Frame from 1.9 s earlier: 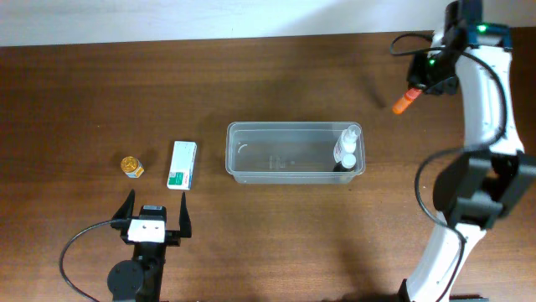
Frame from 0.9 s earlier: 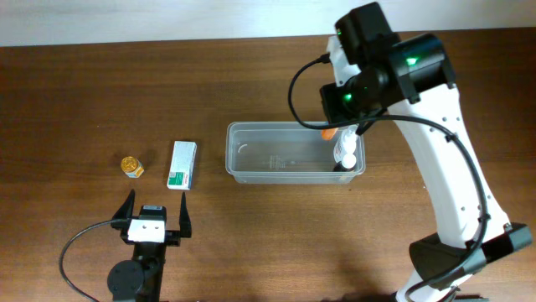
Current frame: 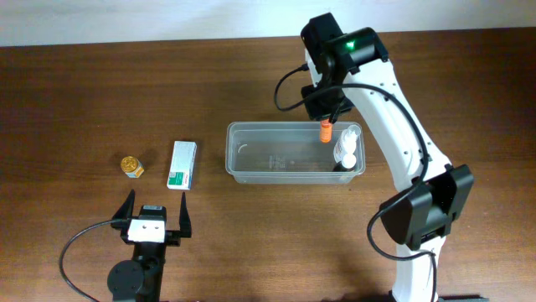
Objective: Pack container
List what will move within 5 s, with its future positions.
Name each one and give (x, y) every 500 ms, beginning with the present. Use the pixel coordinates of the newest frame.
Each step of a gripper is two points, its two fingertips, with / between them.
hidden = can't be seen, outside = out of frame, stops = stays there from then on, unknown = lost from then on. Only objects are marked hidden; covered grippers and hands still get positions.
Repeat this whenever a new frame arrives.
orange tube with white cap: (327, 124) (330, 125) (326, 127) (327, 128) (330, 134) stops
robot's right gripper: (320, 115)/(328, 113) (325, 115)/(332, 113) (320, 116)/(329, 114) (324, 114)/(333, 112) (326, 121)/(335, 119) (325, 120)/(334, 118) (327, 125)/(337, 123) (326, 126)/(338, 124) (323, 115)/(337, 112) (336, 81)/(380, 74) (441, 87)/(486, 101)

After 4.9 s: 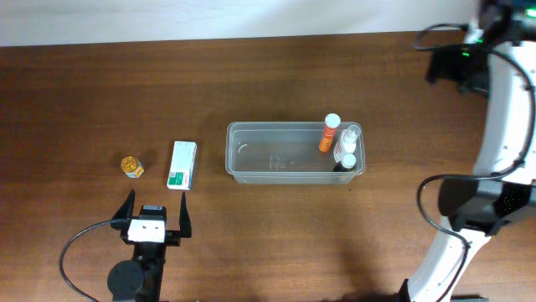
robot's left gripper: (135, 191)/(182, 194) (135, 191)/(182, 194) (135, 191)/(182, 194) (138, 184)/(186, 190) (134, 166)/(185, 177) (142, 133)/(187, 142) (156, 160)/(194, 159) (155, 159)/(192, 158) (159, 166)/(196, 165) (158, 167)/(195, 166) (165, 165)/(202, 166)
robot's right gripper: (428, 80)/(474, 91) (453, 107)/(495, 124) (450, 105)/(491, 124) stops

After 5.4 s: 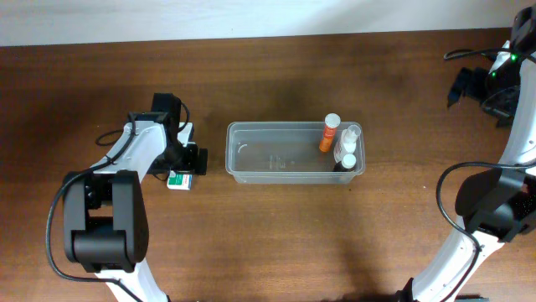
white Panadol box: (182, 165) (182, 165) (182, 165) (185, 162) (196, 146) (206, 130) (227, 138) (249, 151) (259, 157) stops
robot's left gripper: (167, 171)/(203, 172) (168, 170)/(201, 171) (173, 170)/(196, 171) (175, 170)/(192, 171) (171, 159)/(189, 159) (186, 125)/(205, 128) (249, 132)/(263, 147) (272, 135)/(284, 153) (246, 131)/(263, 150) (224, 118)/(259, 140) (147, 116)/(191, 120)

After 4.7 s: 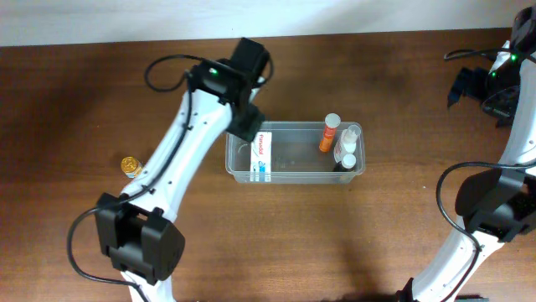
robot's left gripper: (205, 110)/(244, 129) (119, 129)/(163, 121) (116, 160)/(154, 145) (117, 165)/(154, 150) (119, 172)/(155, 156) (118, 171)/(154, 155) (111, 174)/(146, 156) (116, 169)/(147, 154) (116, 167)/(146, 153) (118, 174)/(147, 160) (121, 172)/(144, 161)

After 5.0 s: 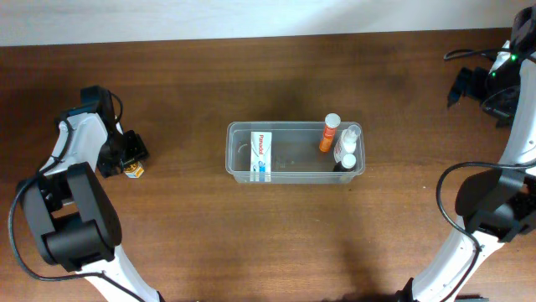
small jar with gold lid: (132, 167) (132, 167) (132, 167) (132, 169) (132, 168) (131, 163) (140, 139) (198, 119) (251, 121) (285, 128) (292, 137)
robot's left gripper: (121, 172)/(144, 161) (123, 170)/(141, 161) (124, 171)/(140, 163) (125, 173)/(141, 165) (126, 172)/(140, 165) (125, 167)/(140, 160) (123, 137)/(137, 129) (185, 111)/(201, 107) (253, 118)/(269, 119) (280, 119)/(296, 122) (284, 133)/(299, 136)

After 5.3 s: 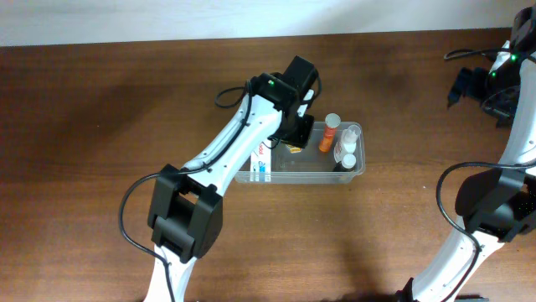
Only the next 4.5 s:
small jar with gold lid: (295, 144) (296, 155) (293, 160) (290, 163) (290, 164) (288, 169) stops
robot's left gripper: (290, 138)/(305, 142) (292, 150)/(306, 154) (288, 155)/(303, 159) (286, 157)/(301, 161) (286, 157)/(301, 161) (284, 158)/(303, 163) (284, 157)/(304, 162) (281, 125)/(307, 133) (232, 103)/(267, 110) (155, 128)/(202, 129)

